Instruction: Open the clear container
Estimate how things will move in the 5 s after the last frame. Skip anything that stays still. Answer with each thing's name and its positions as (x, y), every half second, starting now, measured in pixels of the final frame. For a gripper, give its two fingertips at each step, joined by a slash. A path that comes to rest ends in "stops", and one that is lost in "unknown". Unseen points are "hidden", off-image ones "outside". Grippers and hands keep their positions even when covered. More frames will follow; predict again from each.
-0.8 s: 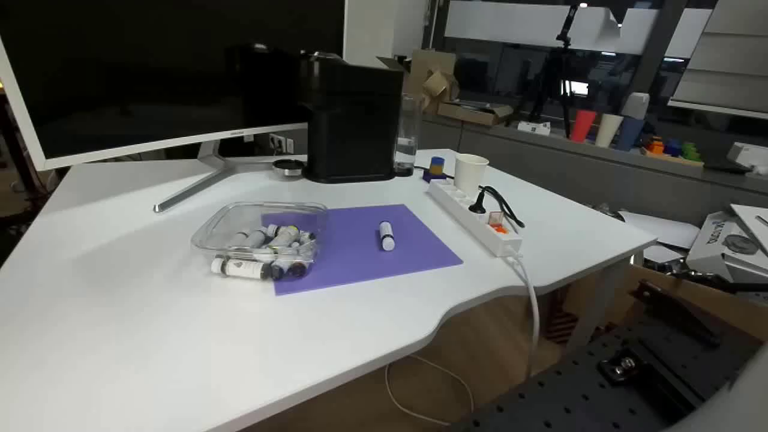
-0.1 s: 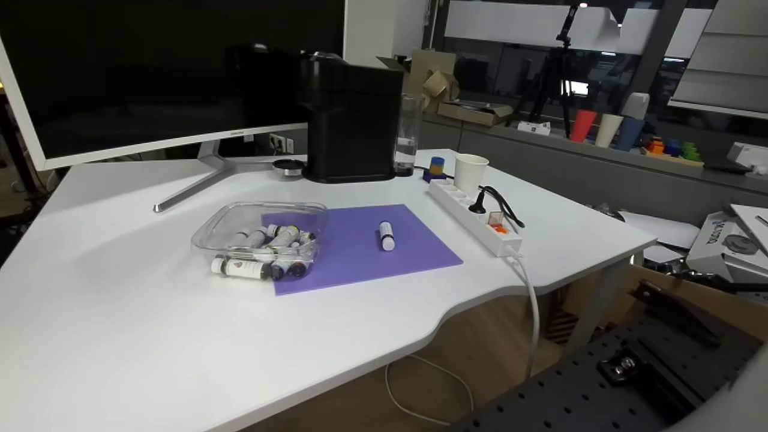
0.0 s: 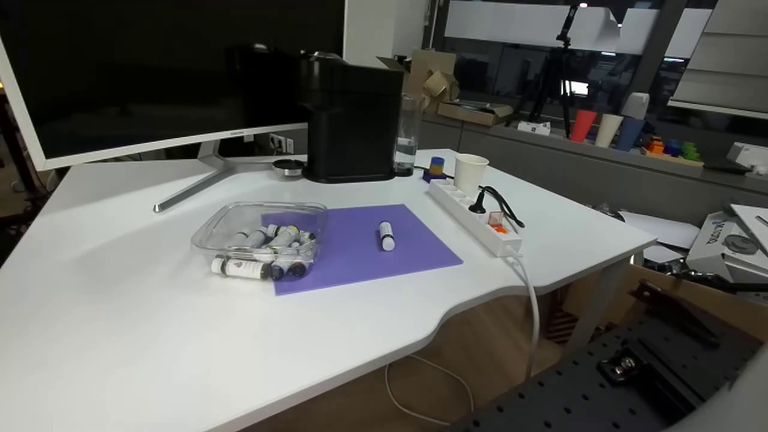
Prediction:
clear plastic lid: (260, 228) (260, 228) (260, 228) (260, 228) (260, 228) (260, 228) (260, 228) (260, 228) (259, 227) (257, 224) (262, 209)
black robot gripper: outside outside outside (264, 172)/(305, 132) (276, 196)/(311, 151) (307, 238)/(328, 186) (323, 262)/(340, 210) (325, 261)/(339, 209) (320, 258)/(333, 207) (306, 250)/(321, 198) (300, 222)/(314, 179)

